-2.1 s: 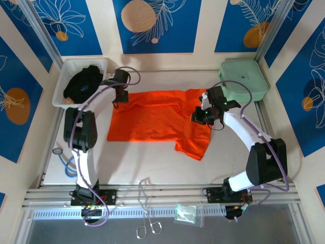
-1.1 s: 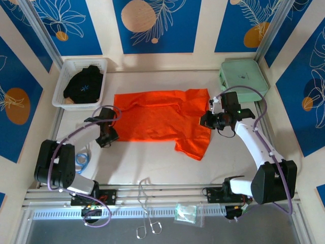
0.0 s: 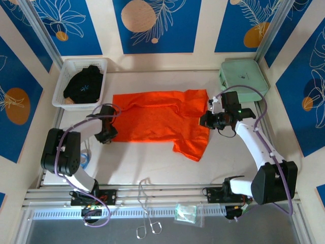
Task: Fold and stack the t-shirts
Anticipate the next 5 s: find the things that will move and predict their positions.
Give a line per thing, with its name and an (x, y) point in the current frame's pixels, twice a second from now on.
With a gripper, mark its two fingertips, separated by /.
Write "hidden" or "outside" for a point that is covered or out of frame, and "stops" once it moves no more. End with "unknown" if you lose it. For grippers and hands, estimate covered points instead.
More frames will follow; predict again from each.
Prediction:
orange-red t-shirt: (162, 120) (162, 120) (162, 120) (162, 120) (162, 122) (162, 123) (162, 125) (162, 127) (161, 127) (159, 126) (159, 125)
robot's left gripper: (106, 140)/(110, 138) (108, 138)/(108, 138) (111, 133)/(111, 133) (109, 130)/(110, 130) (109, 131)/(109, 131) (106, 134)/(107, 134) (103, 143)/(103, 143) (105, 134)/(106, 134) (107, 133)/(108, 133) (107, 133)/(108, 132) (101, 131)/(110, 129)
robot's right gripper: (200, 123)/(200, 123) (190, 119)/(197, 114) (198, 174)/(198, 163) (194, 167)/(195, 158) (195, 160)/(195, 160) (197, 161)/(197, 161) (204, 158)/(204, 158) (202, 130)/(202, 129) (201, 122)/(201, 122) (200, 120)/(200, 119) (196, 108)/(201, 104)

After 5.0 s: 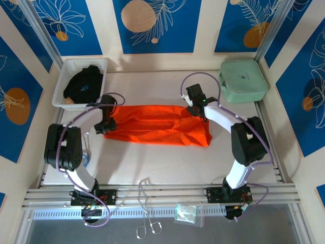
robot's left gripper: (101, 131)/(110, 129) (106, 109)/(112, 108) (118, 115)/(118, 115) (116, 130)/(116, 130) (135, 151)/(136, 150) (138, 132)/(142, 132) (126, 142)/(129, 142) (130, 152)/(132, 152) (140, 160)/(143, 160) (147, 158)/(152, 158) (137, 110)/(151, 115)
robot's right gripper: (196, 108)/(201, 104) (199, 134)/(199, 134) (200, 132)/(200, 133) (196, 112)/(197, 112) (185, 92)/(186, 92) (183, 84)/(184, 85) (178, 116)/(180, 118) (177, 111)/(179, 112) (176, 104)/(179, 105) (175, 103)/(177, 104) (180, 88)/(186, 86)

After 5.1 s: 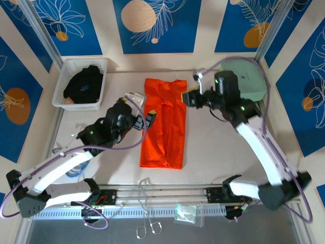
orange-red t-shirt: (164, 124) (164, 124) (164, 124) (164, 124) (164, 124) (164, 124) (164, 124) (164, 125) (166, 126) (169, 128) (170, 125)
robot's left gripper: (132, 101)/(152, 111) (141, 114)/(149, 133) (144, 142)/(141, 159) (146, 152)/(140, 167) (147, 154)/(140, 169) (146, 158)/(141, 170) (145, 159)/(140, 169) (144, 159)/(141, 165) (141, 161)/(141, 161) (145, 151)/(145, 151) (143, 145)/(143, 145)
robot's right gripper: (183, 94)/(189, 91) (188, 150)/(193, 138) (180, 175)/(179, 161) (180, 171)/(180, 159) (179, 171)/(180, 161) (179, 168)/(179, 161) (179, 169)/(179, 161) (179, 168)/(180, 162) (179, 165)/(179, 165) (183, 169)/(183, 168) (185, 153)/(185, 153)

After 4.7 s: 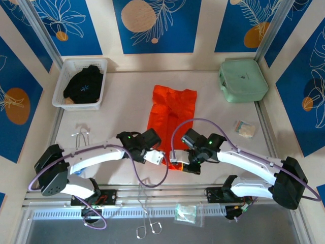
orange-red t-shirt: (170, 129) (169, 123) (169, 118) (168, 113) (168, 110) stops
robot's left gripper: (144, 150)/(144, 150) (144, 134)/(144, 134) (149, 116)/(149, 116) (151, 113)/(151, 113) (154, 98)/(152, 105) (143, 66)/(147, 81) (124, 85)/(138, 97) (120, 95)/(135, 107) (129, 97)/(138, 114) (127, 102)/(135, 120) (129, 105)/(136, 123)
robot's right gripper: (184, 169)/(184, 168) (185, 140)/(185, 140) (188, 125)/(188, 125) (188, 118)/(188, 118) (186, 117)/(193, 111) (186, 111)/(192, 101) (175, 143)/(177, 133) (174, 141)/(177, 132) (177, 142)/(180, 133) (181, 144)/(183, 134) (181, 142)/(182, 138)

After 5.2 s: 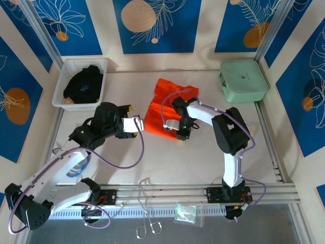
orange-red t-shirt: (170, 110) (173, 111) (173, 110) (173, 110) (175, 109) (178, 110) (171, 119) (164, 127) (160, 128) (157, 122) (157, 117)
robot's left gripper: (132, 110)/(135, 127) (149, 134)/(143, 148) (154, 132)/(150, 141) (152, 128)/(148, 137) (152, 128)/(148, 135) (151, 128)/(151, 128) (147, 132)/(147, 132) (142, 140)/(142, 140) (138, 129)/(138, 130) (134, 112)/(134, 112) (136, 104)/(136, 104)
robot's right gripper: (182, 139)/(182, 138) (188, 139)/(188, 139) (189, 137)/(189, 137) (189, 137)/(189, 137) (189, 137)/(189, 137) (189, 139)/(189, 138) (188, 140)/(188, 140) (189, 149)/(189, 148) (188, 129)/(188, 129) (181, 107)/(181, 107) (178, 102)/(178, 102)

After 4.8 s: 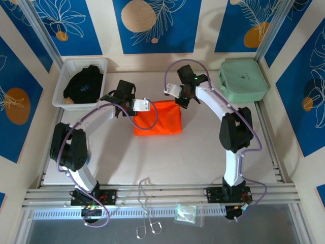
orange-red t-shirt: (157, 118) (156, 114) (156, 112) (156, 112) (156, 112) (156, 110) (158, 103) (159, 95) (161, 88) stops
robot's left gripper: (135, 106)/(135, 106) (138, 104)/(138, 105) (133, 92)/(136, 100) (115, 63)/(129, 73) (124, 109)/(137, 111) (132, 116)/(140, 117) (136, 118)/(140, 118) (141, 100)/(144, 101) (139, 93)/(144, 94) (131, 82)/(146, 86) (107, 51)/(128, 55)
robot's right gripper: (179, 102)/(179, 102) (178, 102)/(178, 102) (179, 99)/(185, 94) (183, 87)/(193, 86) (174, 111)/(183, 112) (173, 114)/(181, 116) (176, 117)/(177, 117) (180, 101)/(180, 101) (180, 92)/(181, 92) (180, 81)/(192, 88) (193, 68)/(209, 73)

